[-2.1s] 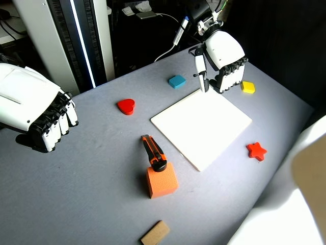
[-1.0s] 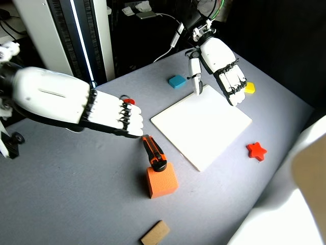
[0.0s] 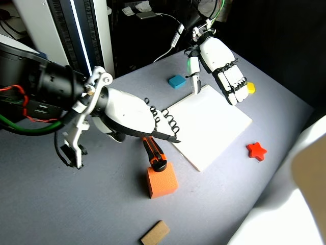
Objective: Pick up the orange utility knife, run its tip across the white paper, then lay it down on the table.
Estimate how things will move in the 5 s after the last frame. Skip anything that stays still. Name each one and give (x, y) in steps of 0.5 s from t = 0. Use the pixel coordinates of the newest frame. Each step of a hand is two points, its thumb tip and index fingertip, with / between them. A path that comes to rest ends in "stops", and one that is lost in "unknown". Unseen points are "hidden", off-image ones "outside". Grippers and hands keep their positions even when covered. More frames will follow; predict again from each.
orange and black utility knife: (154, 153) (154, 153) (154, 153) (155, 153) (161, 150) hidden hidden hidden (181, 131) (194, 118) (199, 124)
orange cube: (162, 180) (162, 180) (162, 180) (163, 180) (166, 178) (142, 190) (123, 199) (122, 200) stops
left robot hand: (122, 140)/(172, 124) (136, 150)/(181, 133) (142, 156)/(186, 139) (144, 160)/(185, 143) (155, 159)/(188, 144) (158, 159)/(172, 152) (163, 161)/(171, 154) (176, 156)/(184, 147) (193, 146)/(201, 137) (214, 130)/(221, 124) (218, 136)/(225, 131)
right robot hand: (197, 93)/(233, 105) (192, 95)/(229, 106) (191, 95)/(228, 106) (191, 95)/(227, 106) (189, 95)/(225, 107) (188, 95)/(224, 107) (189, 96)/(224, 107) (190, 96)/(225, 108) (191, 96)/(226, 108) stops

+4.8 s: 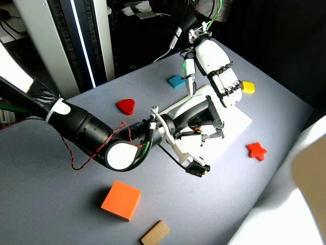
orange and black utility knife: (198, 122) (204, 127) (201, 126) (190, 129) (186, 124) (184, 120) hidden hidden hidden (122, 146) (122, 146)
left robot hand: (216, 135)/(223, 130) (223, 139)/(229, 133) (219, 138)/(225, 132) (208, 141)/(214, 134) (207, 137)/(214, 130) (186, 143)/(196, 136) (150, 149)/(162, 142) (129, 150)/(140, 143) (125, 151)/(142, 145) (129, 148)/(156, 144) (125, 141)/(153, 139)
right robot hand: (192, 96)/(227, 107) (193, 96)/(228, 107) (194, 97)/(229, 108) (212, 97)/(250, 105) (213, 98)/(251, 105) (199, 99)/(236, 109) (178, 99)/(211, 114) (172, 98)/(204, 114) (177, 98)/(210, 113) (185, 98)/(219, 110) (187, 98)/(222, 109)

